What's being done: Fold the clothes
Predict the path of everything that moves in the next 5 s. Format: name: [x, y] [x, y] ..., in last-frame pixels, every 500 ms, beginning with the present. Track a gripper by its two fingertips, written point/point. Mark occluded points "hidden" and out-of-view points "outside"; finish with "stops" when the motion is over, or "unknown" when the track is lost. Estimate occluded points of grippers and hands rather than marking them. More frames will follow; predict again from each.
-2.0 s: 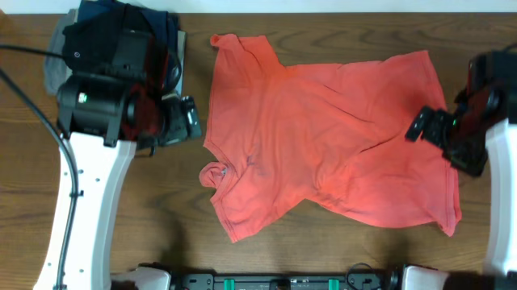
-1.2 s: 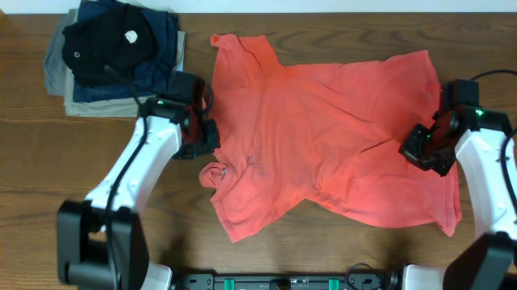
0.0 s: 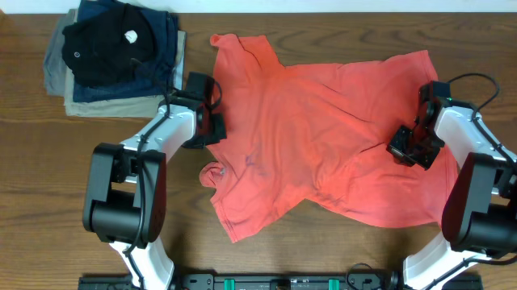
coral red t-shirt: [325, 139] [305, 138] [297, 138] [297, 138] [300, 135] [304, 135] [305, 135] [305, 135] [305, 135] [305, 134] [310, 130]
robot's left gripper: [209, 135]/[212, 134] [163, 129]/[164, 128] [150, 124]/[178, 113] [153, 135]/[188, 121] [153, 139]/[188, 126] [169, 140]/[204, 130] [162, 167]/[202, 159] [172, 199]/[209, 191] [188, 214]/[211, 206] [200, 209]/[201, 209] [203, 147]/[204, 146]
robot's right gripper: [397, 161]/[397, 161] [404, 153]/[404, 153] [405, 151]/[405, 151] [410, 154]/[410, 154] [420, 141]/[420, 141] [453, 118]/[453, 118] [424, 105]/[436, 116] [359, 120]/[395, 132] [343, 124]/[379, 132] [342, 124]/[379, 132] [342, 120]/[378, 128]

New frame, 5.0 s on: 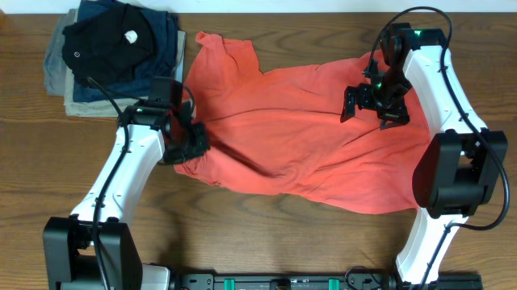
coral red t-shirt: [310, 130] [313, 124] [313, 124] [313, 124] [313, 124] [313, 124] [313, 124] [311, 125] [304, 130] [298, 135] [297, 136]
robot's left gripper: [203, 147]/[204, 146] [181, 110]/[212, 102] [160, 138]/[196, 129] [154, 154]/[187, 142] [166, 149]/[193, 141] [172, 146]/[194, 139] [177, 149]/[193, 144] [184, 151]/[185, 151] [171, 157]/[172, 156] [166, 162]/[167, 162] [166, 164]/[168, 164]
robot's right gripper: [342, 120]/[378, 128] [342, 121]/[378, 128] [340, 138]/[375, 146] [339, 141]/[373, 149] [329, 141]/[364, 148] [334, 132]/[371, 138] [341, 134]/[384, 139] [352, 138]/[394, 146] [371, 151]/[417, 169] [375, 176]/[415, 198] [391, 194]/[423, 224]

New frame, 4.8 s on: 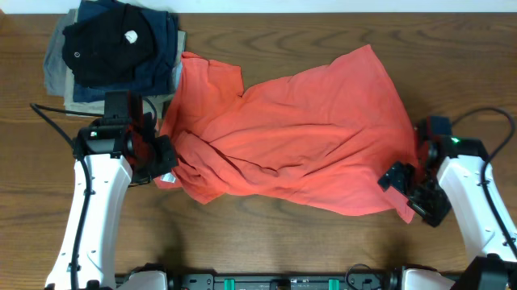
coral red t-shirt: [297, 136] [296, 137] [296, 137] [296, 137] [296, 137] [303, 134] [313, 132] stops
robot's left gripper: [166, 164]/[168, 163] [166, 165]/[169, 163] [157, 168]/[178, 160] [156, 169]/[178, 161] [156, 170]/[178, 162] [156, 171]/[178, 163] [156, 184]/[182, 174] [190, 221]/[214, 213] [197, 216]/[218, 207] [207, 213]/[213, 211] [205, 207]/[206, 207]
robot's right gripper: [387, 191]/[422, 219] [385, 198]/[416, 228] [387, 203]/[406, 222] [394, 206]/[409, 222] [397, 209]/[407, 221] [409, 211]/[409, 211] [473, 165]/[473, 165] [467, 166]/[467, 166] stops

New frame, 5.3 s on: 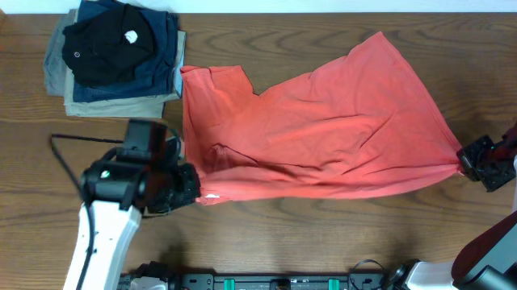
coral red t-shirt: [316, 133] [313, 133] [311, 137] [310, 143] [306, 146] [305, 153] stops
robot's left gripper: [196, 192]/[197, 191] [184, 193]/[185, 193] [166, 195]/[167, 195] [187, 212]/[188, 212] [165, 224]/[166, 224] [165, 214]/[166, 214] [166, 196]/[167, 195] [164, 212]/[165, 211] [186, 222]/[187, 222] [167, 204]/[168, 204] [186, 220]/[187, 220]
robot's right gripper: [463, 169]/[463, 169] [458, 177]/[458, 177] [487, 162]/[487, 162] [506, 153]/[506, 153] [511, 158]/[511, 158] [503, 155]/[503, 155] [485, 154]/[485, 154] [482, 166]/[482, 166] [497, 183]/[497, 183] [501, 169]/[501, 169] [500, 177]/[500, 177]

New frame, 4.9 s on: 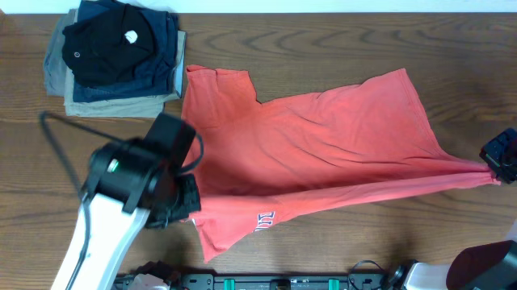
robot's left gripper: [180, 212]/[181, 212] [193, 239]/[194, 239] [193, 235]/[194, 235] [201, 204]/[202, 203] [200, 173]/[201, 173] [191, 163]/[193, 163] [173, 158]/[211, 146] [164, 104]/[202, 95] [187, 97]/[220, 96] [185, 93]/[217, 91] [194, 93]/[206, 93]
robot's right gripper: [500, 177]/[500, 177] [502, 172]/[502, 172] [497, 171]/[497, 171] [483, 168]/[483, 168] [469, 146]/[469, 146] [465, 137]/[466, 138] [439, 115]/[463, 137] [422, 94]/[456, 116] [387, 104]/[423, 119] stops

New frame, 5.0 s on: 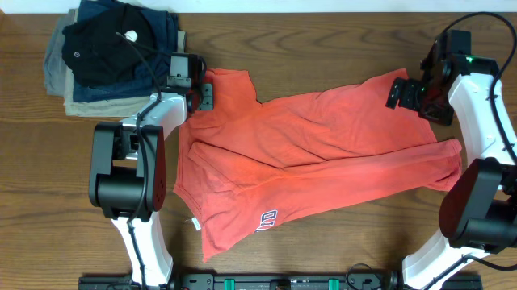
coral red t-shirt: [305, 157] [305, 157] [305, 157] [305, 157] [306, 157] [307, 158] [310, 166] [314, 176] [316, 181] [318, 184] [321, 186]
robot's left gripper: [194, 93]/[206, 93] [199, 95]/[201, 95] [199, 96]/[201, 96] [199, 96]/[201, 96] [201, 97]/[202, 97] [200, 96]/[201, 96] [193, 120]/[194, 120] [195, 164]/[195, 163] [193, 185]/[194, 185] [201, 207]/[201, 207] [201, 209]/[207, 208]
robot's right gripper: [388, 103]/[426, 116] [417, 77]/[450, 87] [396, 80]/[426, 83] [380, 77]/[409, 77] [393, 77]/[397, 77] [409, 82]/[409, 82] [426, 83]/[426, 83] [452, 106]/[452, 106] [452, 122]/[452, 122] [472, 139]/[472, 139] [472, 148]/[477, 150]

